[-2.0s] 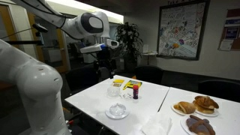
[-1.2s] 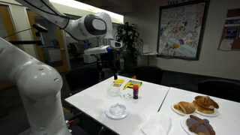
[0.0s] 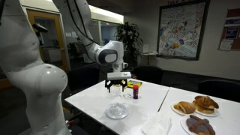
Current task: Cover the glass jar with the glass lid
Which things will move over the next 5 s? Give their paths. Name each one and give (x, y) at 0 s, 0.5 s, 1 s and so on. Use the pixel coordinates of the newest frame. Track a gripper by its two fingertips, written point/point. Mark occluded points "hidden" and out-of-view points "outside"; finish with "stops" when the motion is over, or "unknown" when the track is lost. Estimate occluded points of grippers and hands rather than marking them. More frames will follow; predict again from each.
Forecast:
gripper: (123, 91)/(111, 92) (120, 100)/(108, 102) (124, 103)/(112, 107) (123, 100)/(112, 103) (123, 99)/(113, 102) (122, 98)/(111, 101) (121, 101)/(110, 103) (124, 105)/(114, 106) (124, 103)/(114, 105) (123, 103)/(114, 105) (122, 103)/(117, 104)

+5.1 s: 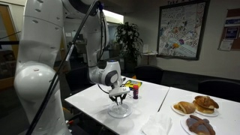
gripper: (122, 103)/(118, 104) (119, 103)/(119, 103) (122, 101)/(116, 102) (124, 98)/(114, 100) (123, 100)/(113, 101) (123, 102)/(112, 103) (122, 105)/(117, 105) (125, 103)/(116, 104) (123, 103)/(119, 104) (121, 103)/(119, 103) (120, 101)/(119, 101)

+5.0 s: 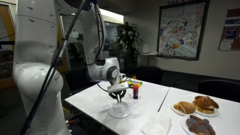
glass lid: (120, 107) (119, 101) (122, 93) (122, 84) (119, 83) (115, 85) (114, 87) (114, 88) stops
gripper: (120, 101)/(119, 101) (119, 96)/(118, 96) (122, 88)/(121, 88) (123, 79)/(121, 80) (120, 79)/(119, 80) (114, 80)/(113, 81) (115, 83)/(113, 83) (115, 84)/(114, 84) (114, 84)/(113, 85) (116, 83)/(112, 85) (118, 79)/(111, 83)

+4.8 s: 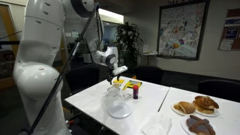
gripper: (118, 81)/(112, 84) (117, 77)/(110, 81) (118, 79)/(110, 82) (116, 84)/(107, 87) (117, 86)/(108, 89) (117, 89)/(107, 91) (118, 91)/(108, 93) (119, 93)/(110, 95) (119, 94)/(112, 96) (118, 94)/(115, 95) (117, 94)/(117, 94)

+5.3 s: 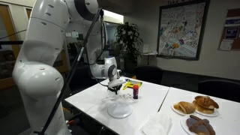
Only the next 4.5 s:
gripper: (116, 93)/(116, 93) (116, 93)/(116, 93) (116, 92)/(116, 92) (117, 90)/(117, 90) (117, 89)/(117, 89) (117, 88)/(117, 88) (116, 89)/(116, 89) (116, 89)/(116, 89) (116, 88)/(116, 88) (114, 83)/(114, 83)

